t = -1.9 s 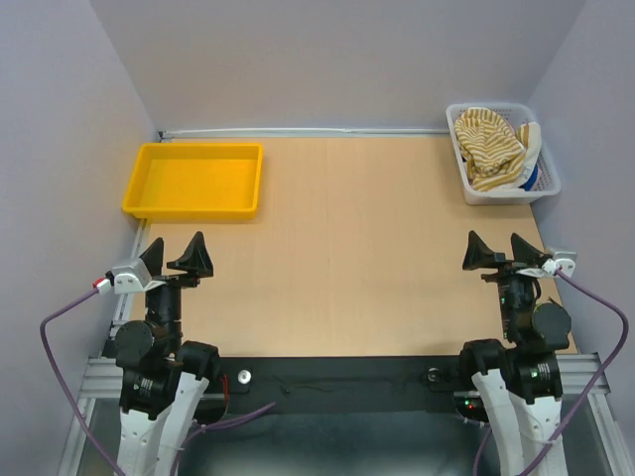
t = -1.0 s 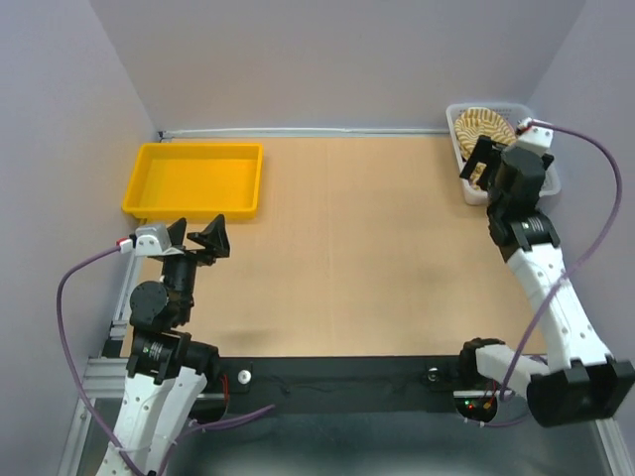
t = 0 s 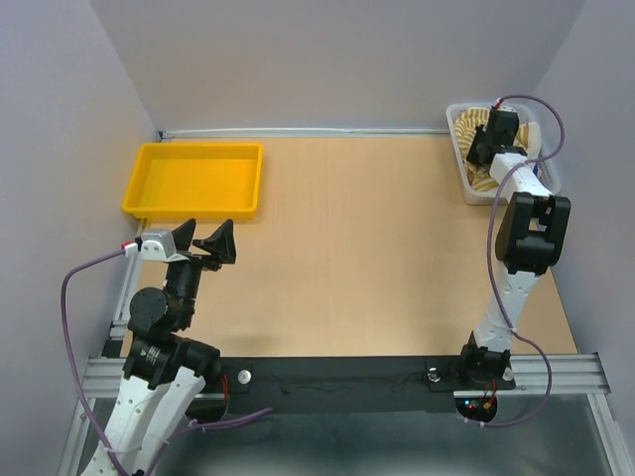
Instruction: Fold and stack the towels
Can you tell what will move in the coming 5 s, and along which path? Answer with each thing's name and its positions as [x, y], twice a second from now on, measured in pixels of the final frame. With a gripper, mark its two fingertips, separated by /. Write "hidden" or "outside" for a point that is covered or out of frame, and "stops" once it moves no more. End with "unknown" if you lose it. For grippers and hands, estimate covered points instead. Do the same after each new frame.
yellow and white striped towel: [496, 149] [494, 130] [462, 78] [374, 221] [337, 280] [335, 282] [335, 282] [337, 281] [339, 279] stops
robot's left gripper: [196, 218]/[231, 218] [197, 218]/[231, 218] [203, 217]/[237, 217] [203, 217]/[237, 218] [236, 215]/[266, 218] [254, 204]/[282, 202] [259, 190]/[286, 190] [256, 191]/[283, 192] [264, 179]/[291, 183] [282, 174]/[302, 176] [283, 182]/[302, 184]
robot's right gripper: [474, 156]/[477, 156] [499, 75]/[499, 75] outside [343, 254]/[343, 254] [347, 266]/[367, 256] [390, 198]/[408, 197] [377, 192]/[393, 189] [373, 195]/[388, 190] [389, 189]/[389, 189] stops

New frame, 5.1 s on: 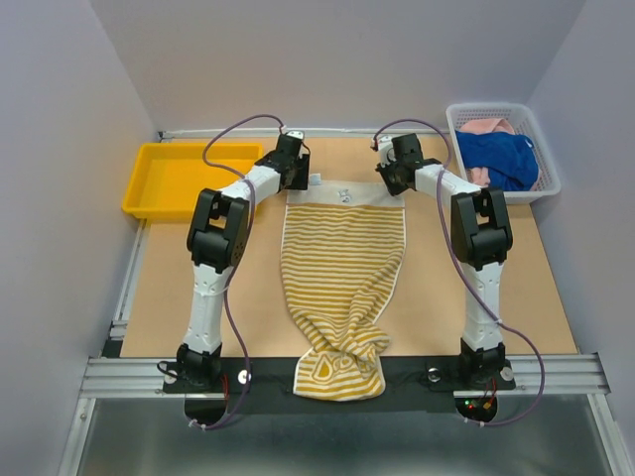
yellow and white striped towel: [341, 278] [341, 278] [341, 263] [340, 199] [345, 162] [348, 160] [350, 182] [346, 210] [340, 191] stops
robot's left gripper: [283, 184]/[302, 185] [292, 185]/[298, 186] [293, 183]/[293, 183] [278, 61]/[278, 61] [253, 75]/[253, 75] [230, 82]/[230, 82] [251, 4]/[251, 4] [277, 85]/[277, 85] [282, 116]/[282, 116] [285, 141]/[285, 141] [284, 158]/[284, 158]
robot's right gripper: [389, 190]/[390, 190] [388, 191]/[389, 191] [390, 185]/[390, 185] [420, 60]/[421, 60] [463, 63]/[463, 62] [520, 51]/[521, 50] outside [399, 77]/[400, 76] [394, 118]/[394, 118] [394, 147]/[394, 147] [397, 151]/[397, 150]

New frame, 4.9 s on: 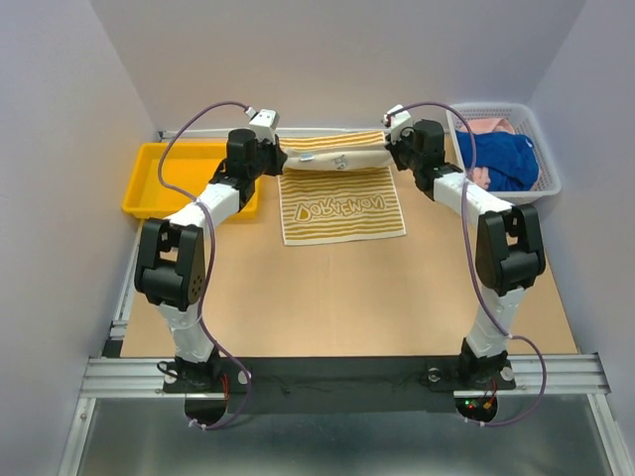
yellow and white striped towel: [338, 186] [339, 189] [339, 193] [339, 195] [339, 196] [342, 199] [342, 203] [343, 206] [344, 209] stops
robot's left gripper: [284, 156]/[284, 156] [289, 187]/[289, 187] [288, 207]/[288, 207] [289, 218]/[289, 218] [289, 217]/[289, 217] [289, 199]/[289, 199] [286, 224]/[294, 224] [271, 226]/[297, 223] [277, 228]/[300, 224] [268, 241]/[291, 237] [252, 239]/[279, 233]
robot's right gripper: [396, 148]/[397, 148] [398, 174]/[399, 174] [396, 197]/[397, 197] [397, 214]/[397, 214] [398, 208]/[398, 208] [403, 191]/[404, 191] [400, 214]/[405, 213] [391, 215]/[408, 211] [362, 232]/[370, 230] [363, 267]/[371, 262] [321, 232]/[335, 218]

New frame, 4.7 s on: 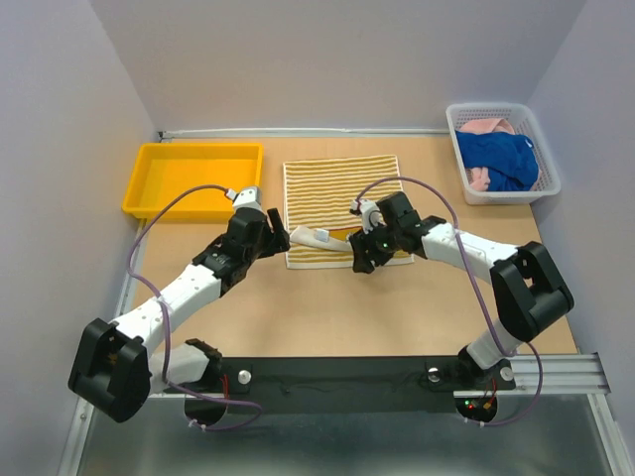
robot's left gripper: [265, 240]/[288, 236] [236, 236]/[267, 230] [224, 234]/[256, 228] [222, 233]/[254, 226] [233, 236]/[262, 230] [269, 263]/[291, 259] [275, 266]/[296, 261] stops
robot's right gripper: [351, 270]/[363, 259] [310, 231]/[325, 218] [305, 242]/[316, 234] [300, 248]/[306, 243] [304, 273]/[310, 266] [395, 230]/[407, 231] [412, 243]/[421, 248] [405, 245]/[412, 249] [405, 245]/[408, 247] stops

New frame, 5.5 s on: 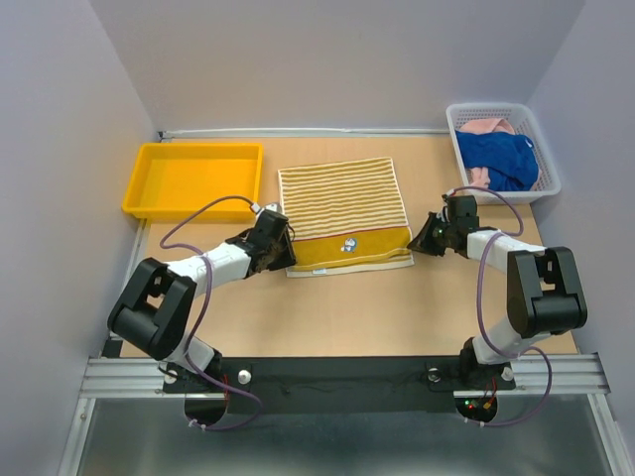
yellow and white striped towel: [343, 218] [343, 218] [343, 218] [343, 218] [344, 217] [344, 225] [345, 226] [345, 227] [347, 233] [347, 233] [349, 242]
robot's left gripper: [288, 262]/[296, 260] [286, 263]/[296, 261] [290, 264]/[297, 262] [294, 257]/[294, 257] [291, 227]/[291, 227] [289, 272]/[289, 272] [291, 274]/[291, 274] [288, 265]/[288, 265] [284, 279]/[288, 278] [278, 255]/[291, 252] [290, 282]/[294, 281]
robot's right gripper: [407, 246]/[407, 246] [407, 246]/[407, 246] [407, 247]/[407, 247] [408, 242]/[408, 242] [412, 215]/[412, 215] [414, 258]/[414, 258] [414, 264]/[415, 264] [418, 249]/[418, 249] [415, 275]/[422, 279] [405, 250]/[410, 252] [396, 283]/[401, 286]

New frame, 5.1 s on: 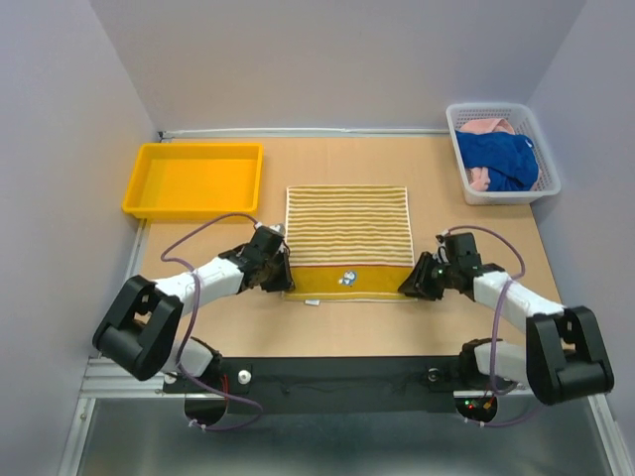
yellow and white striped towel: [349, 244] [350, 251] [350, 259] stops
robot's left gripper: [289, 289]/[294, 288] [285, 282]/[303, 279] [303, 199]/[316, 193] [302, 202]/[313, 197] [291, 201]/[304, 196] [261, 163]/[290, 166] [264, 173]/[291, 184] [266, 175]/[293, 188] [277, 175]/[299, 191] [282, 178]/[302, 195] [287, 182]/[305, 199]
robot's right gripper: [397, 290]/[403, 293] [402, 263]/[413, 269] [370, 181]/[383, 189] [369, 187]/[380, 196] [391, 186]/[404, 194] [398, 178]/[412, 176] [394, 196]/[405, 191] [394, 198]/[401, 193] [395, 198]/[400, 195] [394, 200]/[400, 195] [398, 201]/[398, 201]

